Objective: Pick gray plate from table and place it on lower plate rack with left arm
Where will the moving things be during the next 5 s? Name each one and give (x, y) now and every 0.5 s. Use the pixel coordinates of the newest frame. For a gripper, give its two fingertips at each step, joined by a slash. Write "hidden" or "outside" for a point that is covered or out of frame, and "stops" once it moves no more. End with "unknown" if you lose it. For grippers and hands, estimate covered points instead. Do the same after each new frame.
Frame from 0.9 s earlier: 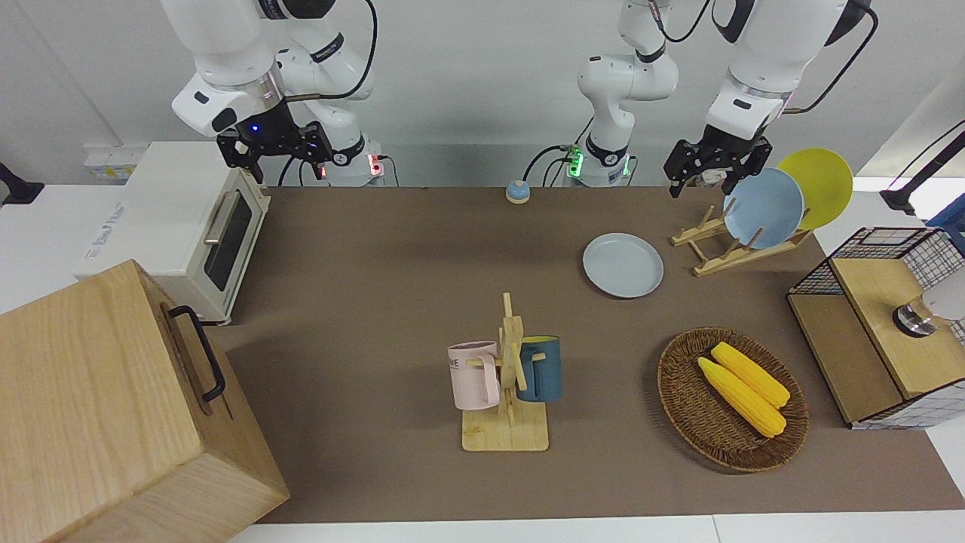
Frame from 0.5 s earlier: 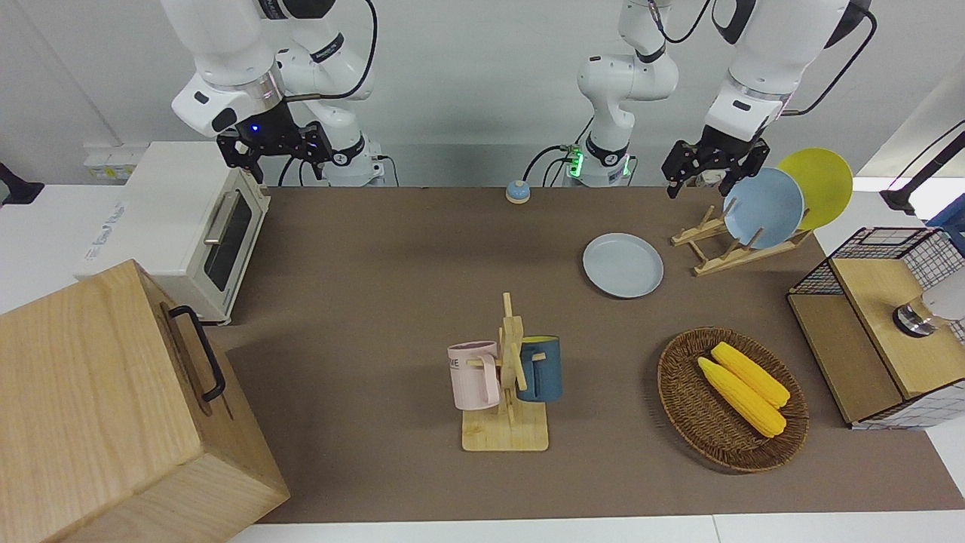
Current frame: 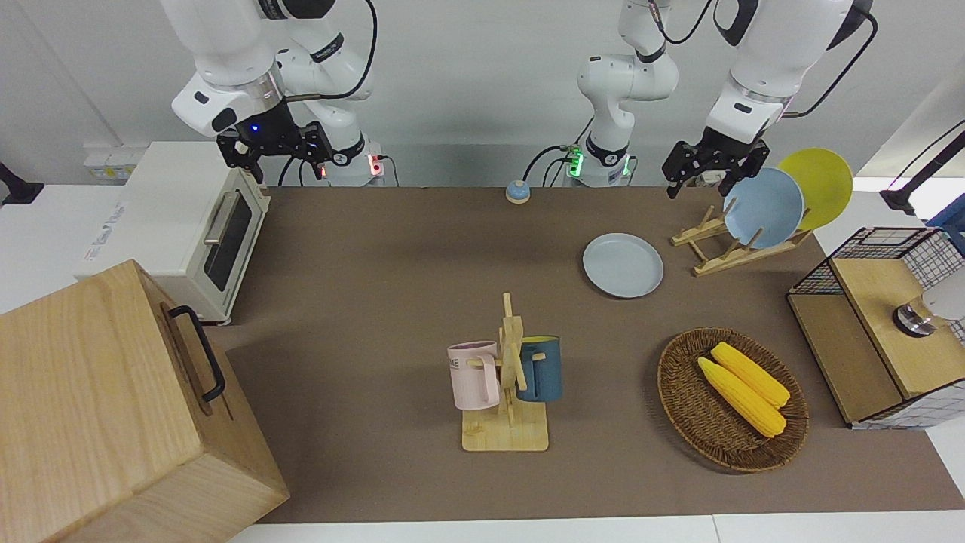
gray plate: (623, 265) (623, 265) (623, 265) (623, 265) (623, 265) (623, 265) (623, 265) (623, 266) (624, 267) (640, 248) (654, 228)
robot's left gripper: (673, 195)/(720, 193) (669, 198)/(716, 196) (680, 213)/(724, 207) (672, 233)/(711, 228) (652, 250)/(688, 244) (642, 260)/(673, 254) (650, 262)/(665, 258) (656, 259)/(658, 259) (657, 259)/(658, 259) (671, 246)/(672, 246) (697, 213)/(698, 213)

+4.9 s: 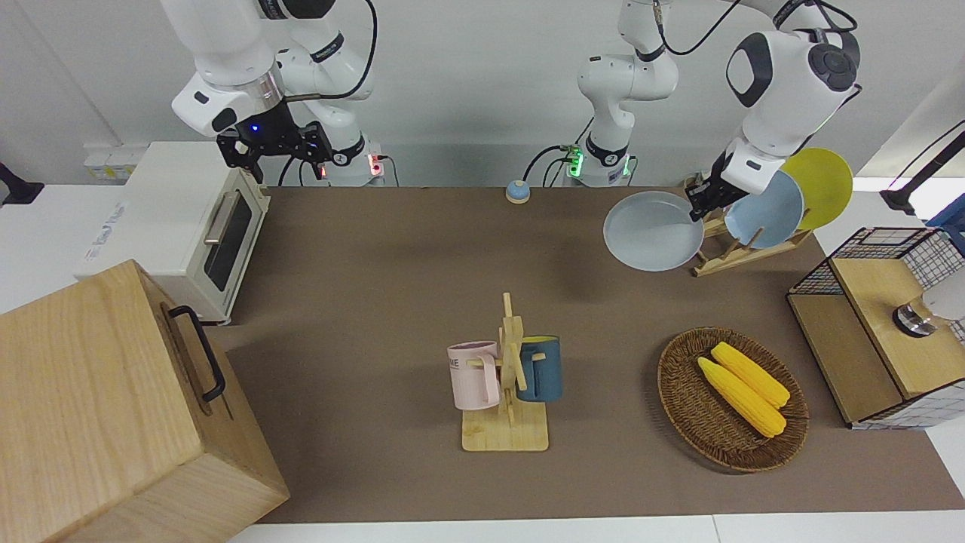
gray plate: (653, 231) (663, 210) (698, 199) (732, 191) (746, 198) (737, 208) (731, 220) (725, 228) stops
robot's left gripper: (694, 218)/(695, 218) (703, 196)/(704, 196) (742, 178)/(744, 178) (774, 161)/(776, 160) (782, 162)/(783, 161) (767, 171)/(768, 170) (757, 184)/(758, 184) (750, 192)/(751, 191) (739, 204)/(760, 181) (718, 208)/(754, 179) (677, 202)/(719, 186)

